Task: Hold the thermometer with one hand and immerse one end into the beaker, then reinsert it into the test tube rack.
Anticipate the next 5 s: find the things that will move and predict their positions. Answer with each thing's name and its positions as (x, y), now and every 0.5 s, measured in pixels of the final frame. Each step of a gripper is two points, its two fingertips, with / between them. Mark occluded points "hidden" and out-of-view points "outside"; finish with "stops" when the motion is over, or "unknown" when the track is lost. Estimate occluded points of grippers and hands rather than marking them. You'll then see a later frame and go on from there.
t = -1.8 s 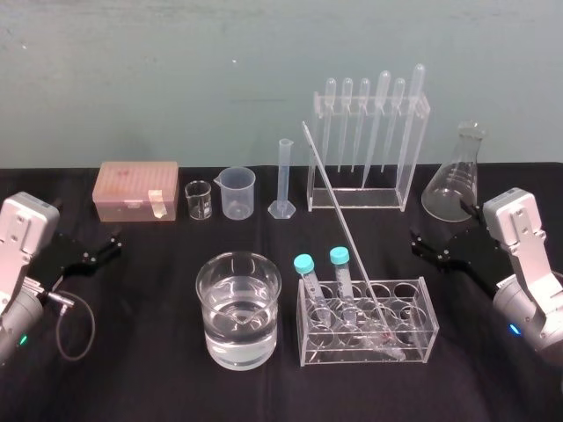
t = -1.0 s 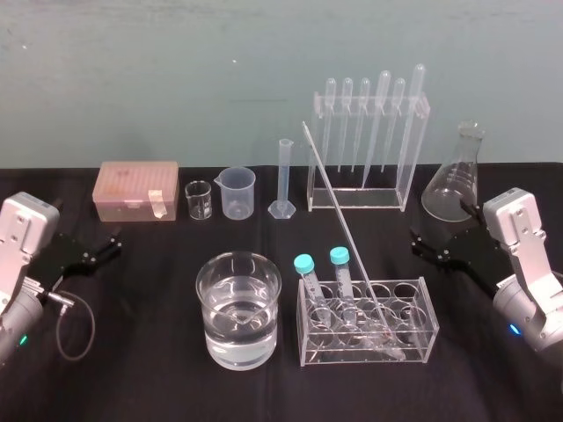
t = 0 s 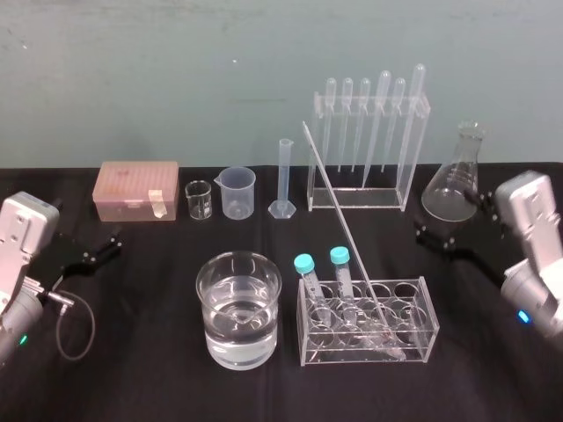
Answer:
glass thermometer: (347, 231) (347, 231) (347, 231) (347, 231) (347, 231) (347, 231) (347, 231) (347, 231) (352, 222) (365, 200) (379, 175)
robot's right gripper: (408, 215)/(455, 190) (372, 187)/(411, 168) (324, 188)/(355, 157) (294, 195)/(328, 167) (287, 194)/(323, 166) (289, 195)/(324, 166) (294, 189)/(317, 170) (305, 183)/(312, 177) (311, 179)/(313, 177) (342, 149)/(345, 147) (369, 136)/(372, 134)

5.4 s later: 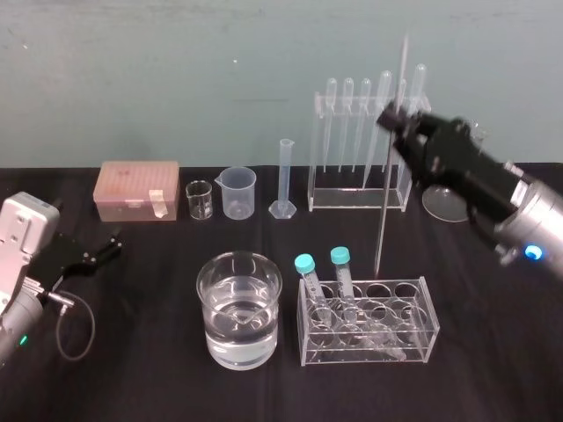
glass thermometer: (391, 156) (381, 69) (282, 95) (242, 154) (238, 200) (237, 211) (235, 221) (233, 227) stops
robot's right gripper: (374, 110)/(376, 108) outside (254, 22)/(255, 19) (213, 112)/(213, 109) (209, 155)/(210, 151) (206, 178)/(206, 174) (203, 183)/(203, 179) (204, 183)/(205, 179) (202, 182)/(203, 178) stops

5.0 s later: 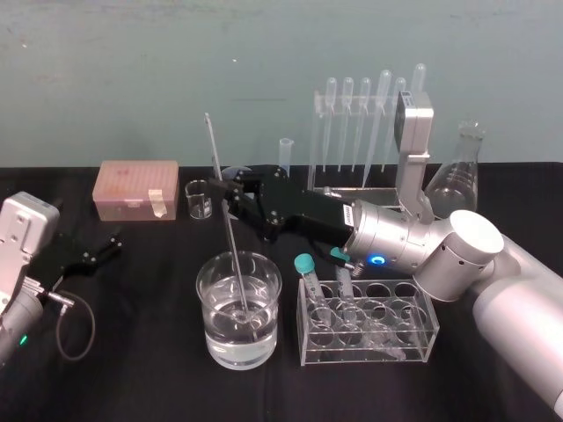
glass thermometer: (230, 228) (229, 228) (228, 229) (228, 230) (229, 231) (228, 232) (228, 234) (232, 205) (271, 109) (351, 59) (406, 114)
robot's right gripper: (198, 184)/(199, 180) (198, 184)/(199, 181) (196, 185)/(197, 181) (197, 186)/(198, 183) (198, 187)/(199, 184) (197, 189)/(198, 185) (197, 191)/(198, 187) (198, 185)/(199, 181) (232, 32)/(232, 29) outside (396, 56)/(398, 54)

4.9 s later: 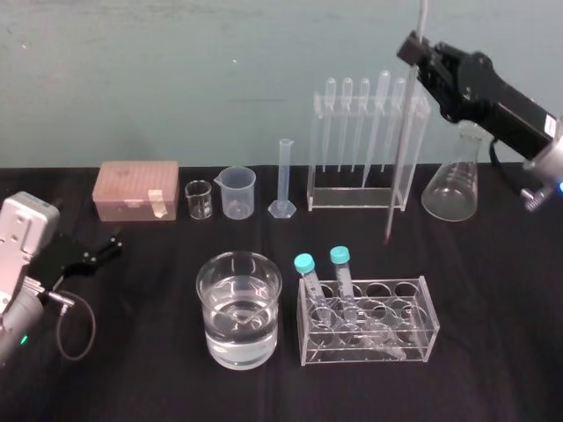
glass thermometer: (407, 107) (399, 140) (391, 172) (383, 194) (374, 214) (371, 219) (371, 219) (360, 225) (350, 229) stops
robot's right gripper: (395, 38)/(396, 36) (389, 97)/(391, 95) (377, 125)/(378, 123) (356, 161)/(358, 159) (351, 174)/(353, 172) (349, 175)/(351, 172) (349, 175)/(351, 172) (345, 177)/(351, 168) (338, 183)/(354, 159) (339, 181)/(363, 149) (411, 189)/(456, 175)

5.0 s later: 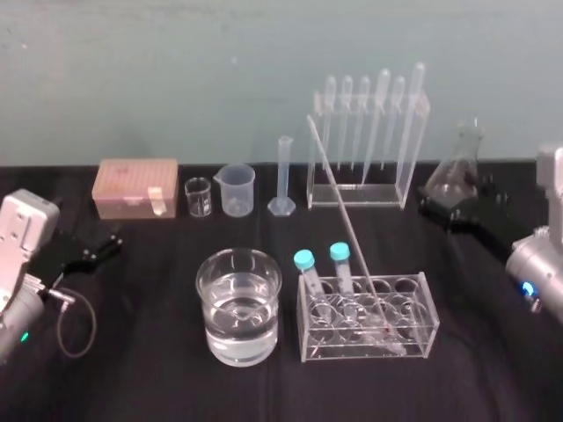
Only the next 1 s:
robot's right gripper: (411, 189)/(456, 175) (406, 181)/(450, 166) (405, 179)/(449, 163)

